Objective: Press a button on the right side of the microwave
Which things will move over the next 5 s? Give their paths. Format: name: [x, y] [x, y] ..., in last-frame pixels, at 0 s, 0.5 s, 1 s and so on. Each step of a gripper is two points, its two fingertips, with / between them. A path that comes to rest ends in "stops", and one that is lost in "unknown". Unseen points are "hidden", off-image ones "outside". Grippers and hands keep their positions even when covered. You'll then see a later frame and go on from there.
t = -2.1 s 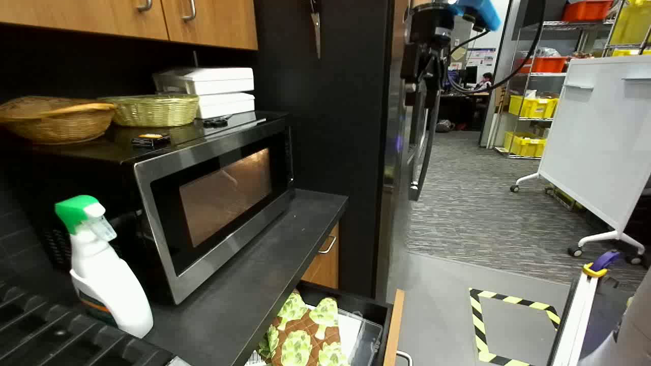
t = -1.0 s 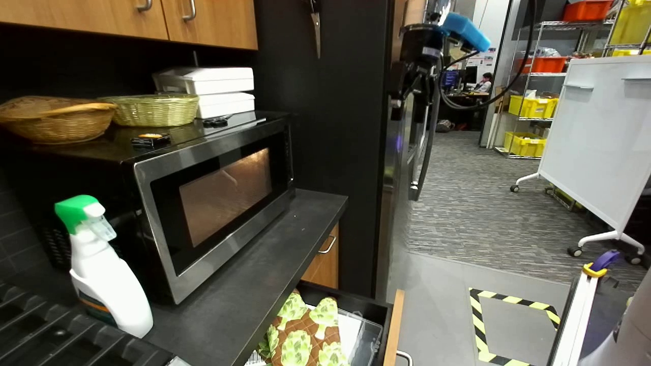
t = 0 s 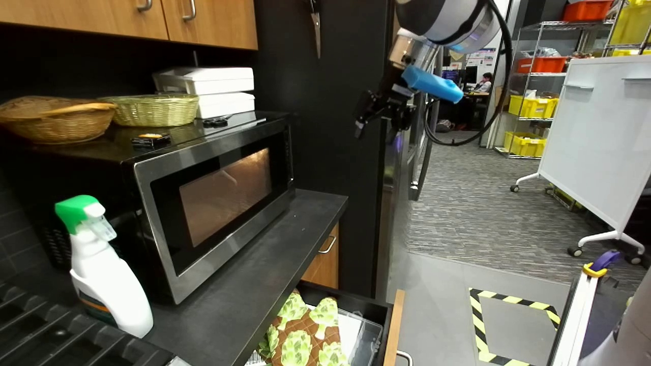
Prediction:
gripper: [386, 145]/[358, 139] [380, 143]/[351, 137] [374, 141]/[345, 132] stops

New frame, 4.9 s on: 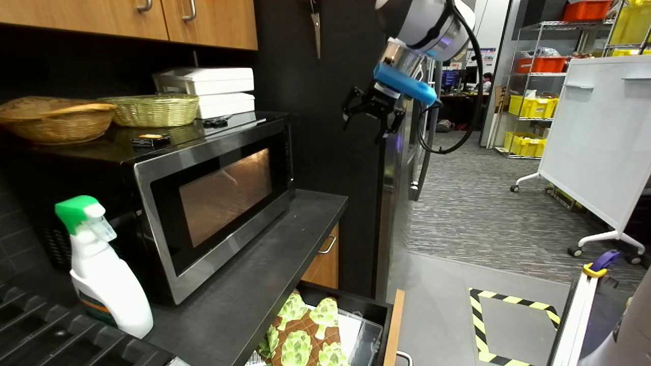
gripper: [375, 144]/[346, 131] [375, 144]/[346, 131] [375, 144]/[346, 131] [375, 145]/[346, 132] [371, 149]/[342, 136] [362, 159]/[334, 145] [354, 159]/[329, 142] [348, 158]/[325, 139] [346, 160]/[325, 141] [348, 168]/[329, 150] [348, 180]/[328, 162]

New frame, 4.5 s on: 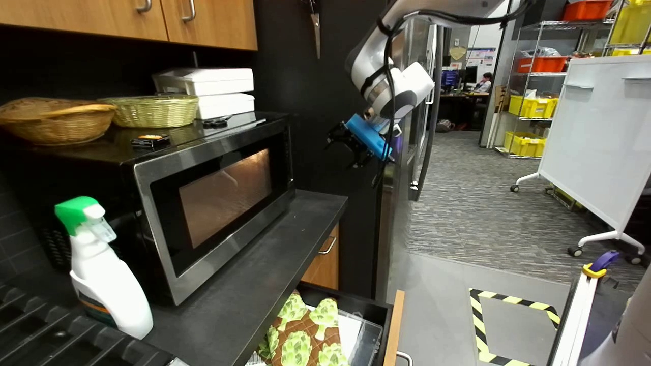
gripper: [348, 168]/[328, 149] [348, 179]/[329, 161] [342, 188]/[323, 169] [334, 191]/[316, 171] stops

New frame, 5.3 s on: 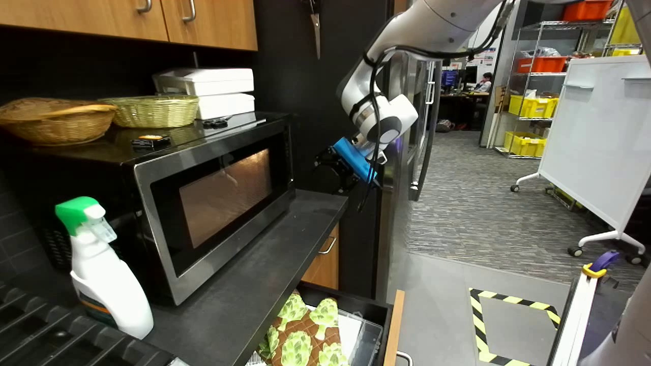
gripper: [333, 192]/[315, 172] [333, 192]/[315, 172] [333, 192]/[315, 172] [333, 193]/[315, 173] [330, 191]/[313, 171] [325, 193]/[309, 172] [319, 194]/[305, 176] [307, 185]/[304, 180] [302, 184]/[302, 184] stops

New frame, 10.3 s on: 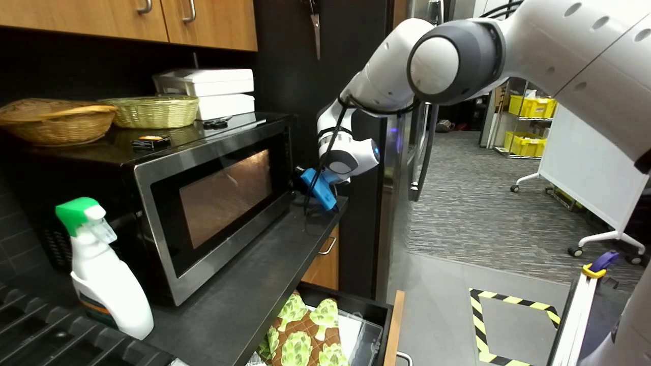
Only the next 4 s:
gripper: [291, 187]/[291, 187] [296, 185]/[296, 185] [303, 189]/[302, 189] [306, 189]/[306, 189] [310, 194]/[309, 194] [316, 197]/[316, 197] [335, 207]/[335, 207] [357, 216]/[356, 216] [384, 221]/[384, 221]

